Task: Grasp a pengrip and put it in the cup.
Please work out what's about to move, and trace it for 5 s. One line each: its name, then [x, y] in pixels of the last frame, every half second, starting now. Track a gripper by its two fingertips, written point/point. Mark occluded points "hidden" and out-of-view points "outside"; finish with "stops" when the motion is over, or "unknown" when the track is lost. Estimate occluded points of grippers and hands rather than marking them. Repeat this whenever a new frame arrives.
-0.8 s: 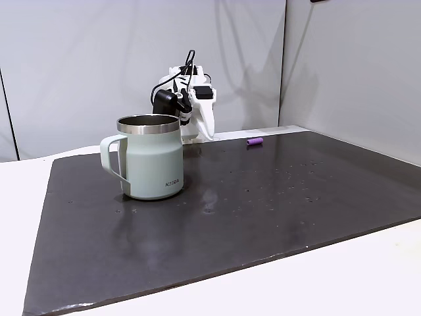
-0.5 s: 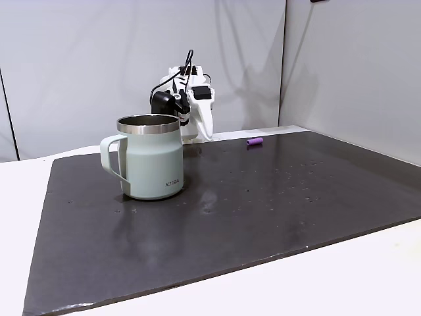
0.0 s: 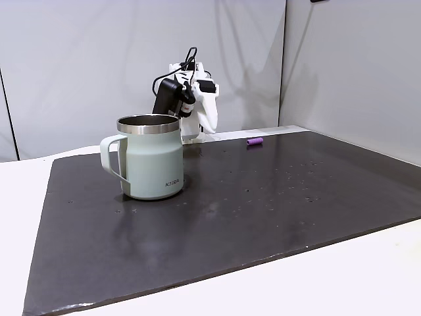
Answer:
purple pen grip: [255, 141] [255, 141] [255, 141] [255, 141] [255, 141] [255, 141] [255, 141] [256, 142] [257, 142] [261, 123] [234, 92]
white robot gripper: [212, 133]/[215, 130] [236, 105]/[240, 102] [248, 99]/[254, 97] [246, 110]/[252, 107] [246, 124]/[251, 119] [248, 138]/[252, 131] [251, 147]/[254, 138] [254, 147]/[256, 141] [256, 146]/[257, 143] [259, 127]/[262, 124] [231, 97]/[238, 92]

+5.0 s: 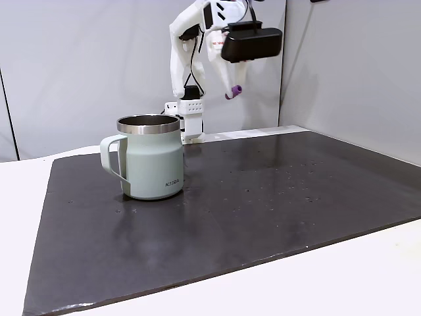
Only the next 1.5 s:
white robot gripper: [231, 97]/[238, 92] [197, 97]/[218, 94] [164, 97]/[199, 95] [144, 97]/[187, 96]

